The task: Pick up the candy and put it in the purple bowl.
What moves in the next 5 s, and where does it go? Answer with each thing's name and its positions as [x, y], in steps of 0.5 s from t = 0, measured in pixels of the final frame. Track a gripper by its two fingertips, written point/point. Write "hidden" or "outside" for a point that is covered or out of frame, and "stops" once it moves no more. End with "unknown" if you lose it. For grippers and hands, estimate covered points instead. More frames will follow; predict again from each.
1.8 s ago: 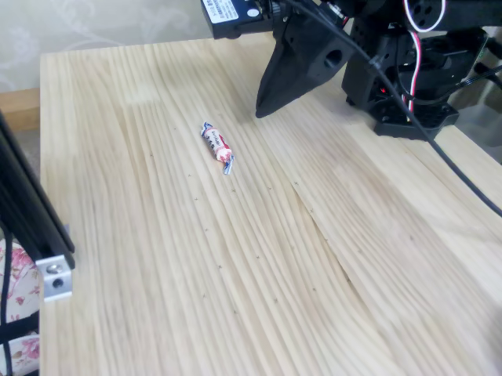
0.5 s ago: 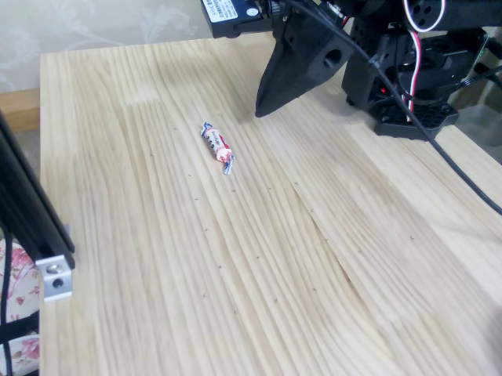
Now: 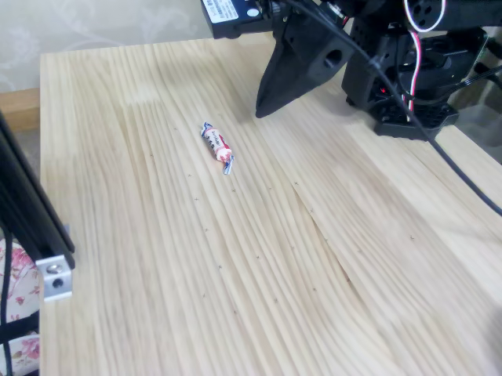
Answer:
black robot gripper: [256, 114]/[259, 117] [256, 114]/[259, 117] [254, 108]/[256, 111] [250, 97]/[253, 100] [246, 86]/[249, 90] [242, 88]/[248, 91] [238, 98]/[249, 100] [235, 108]/[251, 109] [227, 121]/[247, 121] [219, 134]/[243, 133] [212, 146]/[239, 145]

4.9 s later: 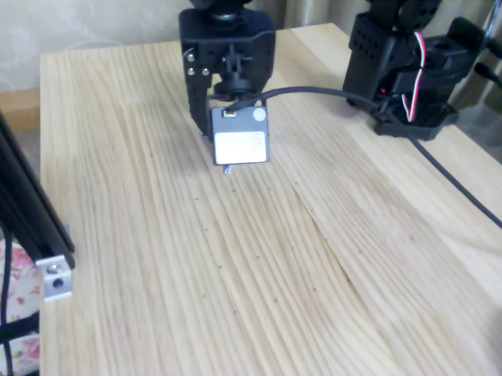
wrapped candy: [217, 147] hidden hidden hidden hidden hidden [287, 52] [324, 13] hidden hidden hidden
black robot gripper: [212, 144]/[239, 143] [213, 152]/[238, 151] [215, 156]/[238, 155] [221, 142]/[243, 142] [228, 129]/[248, 129] [241, 104]/[263, 107] [276, 61]/[299, 68] [311, 25]/[336, 35] outside outside outside

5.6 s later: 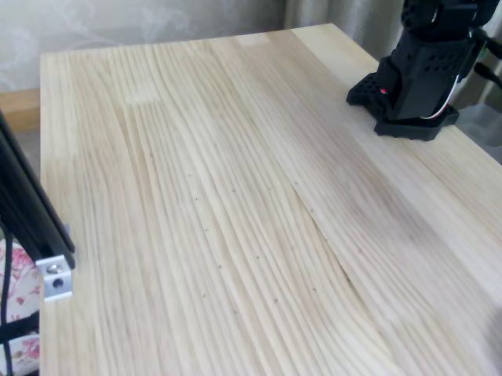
black robot gripper: outside outside outside outside outside outside [392, 162]/[399, 166] [330, 139]/[335, 143] [269, 116]/[272, 119] [256, 114]/[258, 117] [255, 117]/[257, 120]

